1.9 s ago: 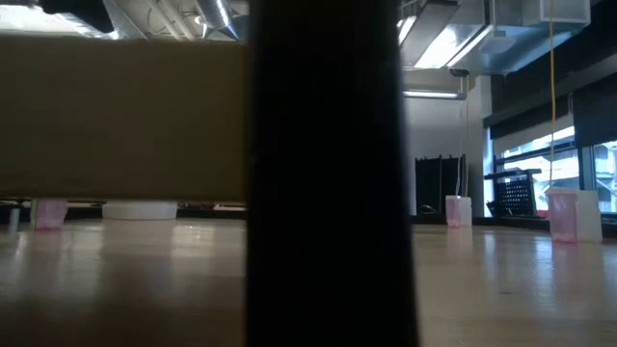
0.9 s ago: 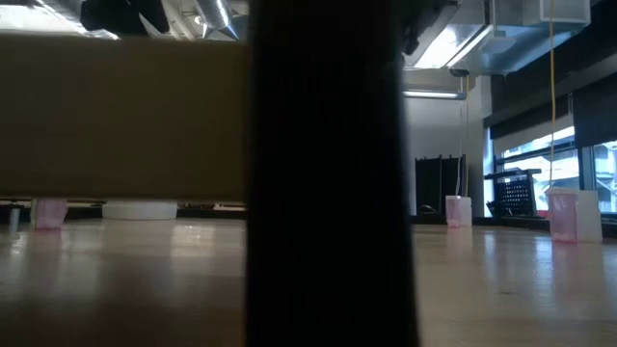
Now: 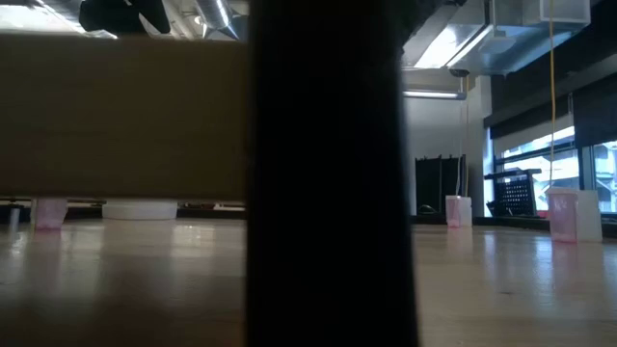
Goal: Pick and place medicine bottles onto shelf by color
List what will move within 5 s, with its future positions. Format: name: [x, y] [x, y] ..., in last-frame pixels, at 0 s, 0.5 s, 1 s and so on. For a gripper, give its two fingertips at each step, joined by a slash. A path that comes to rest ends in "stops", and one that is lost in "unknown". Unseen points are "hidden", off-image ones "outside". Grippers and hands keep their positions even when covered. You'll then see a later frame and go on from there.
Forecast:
left gripper: [166, 32]/[149, 43] [166, 32]/[149, 43] [166, 32]/[149, 43] [166, 32]/[149, 43] [204, 51]/[181, 58] [227, 72]/[199, 77] [223, 94]/[194, 98] [216, 106]/[187, 110] [212, 111]/[183, 116] stops
right gripper: [323, 92]/[347, 96] [328, 101]/[352, 106] [342, 145]/[366, 149] [342, 147]/[366, 152] [324, 116]/[348, 120] [309, 98]/[334, 103] [300, 105]/[324, 110] [294, 112]/[318, 117] stops

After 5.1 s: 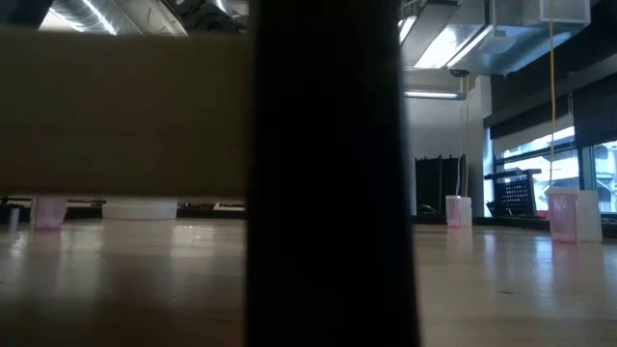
left gripper: [212, 111]/[183, 116] [208, 112]/[187, 116] [207, 113]/[188, 116] [207, 113]/[188, 116] [209, 100]/[190, 102] [206, 80]/[188, 81] [183, 44]/[164, 44] outside outside outside outside
right gripper: [294, 116]/[318, 120] [298, 117]/[318, 120] [299, 118]/[318, 120] [299, 118]/[318, 120] [301, 102]/[321, 105] [305, 80]/[324, 83] [312, 45]/[331, 48] outside outside outside outside

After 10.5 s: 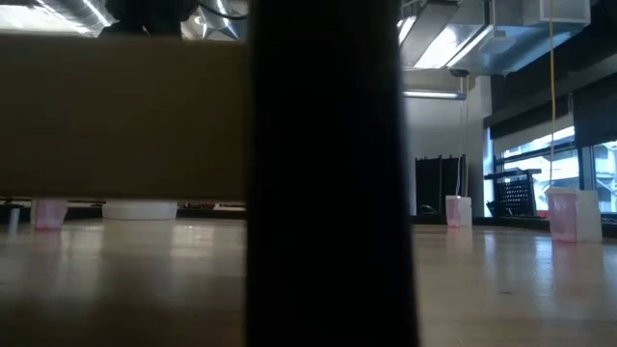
left gripper: [178, 101]/[154, 104] [183, 104]/[159, 107] [187, 107]/[163, 110] [188, 108]/[164, 111] [190, 108]/[165, 111] [191, 108]/[167, 111] stops
right gripper: outside outside [323, 111]/[342, 116] [331, 142]/[350, 146] [336, 169]/[357, 173] [334, 179]/[356, 183] [329, 185]/[352, 189] [324, 192]/[348, 195] [320, 192]/[344, 195] [317, 190]/[341, 194] [314, 188]/[338, 192]

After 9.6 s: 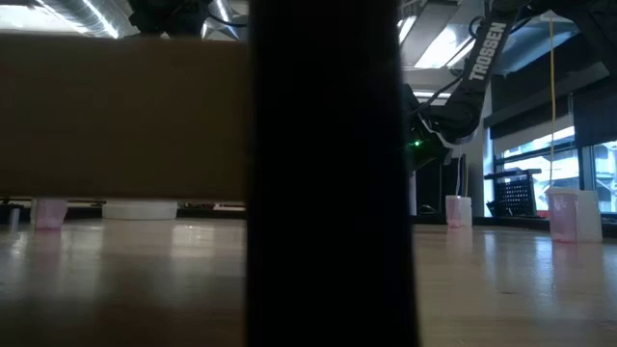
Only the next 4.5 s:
right gripper: [313, 187]/[331, 191] [313, 187]/[331, 191] [313, 186]/[331, 189] [313, 184]/[331, 188] [313, 154]/[330, 158] [308, 133]/[326, 137] [307, 140]/[324, 144] [303, 151]/[321, 155] [303, 163]/[320, 167] [303, 168]/[320, 172]

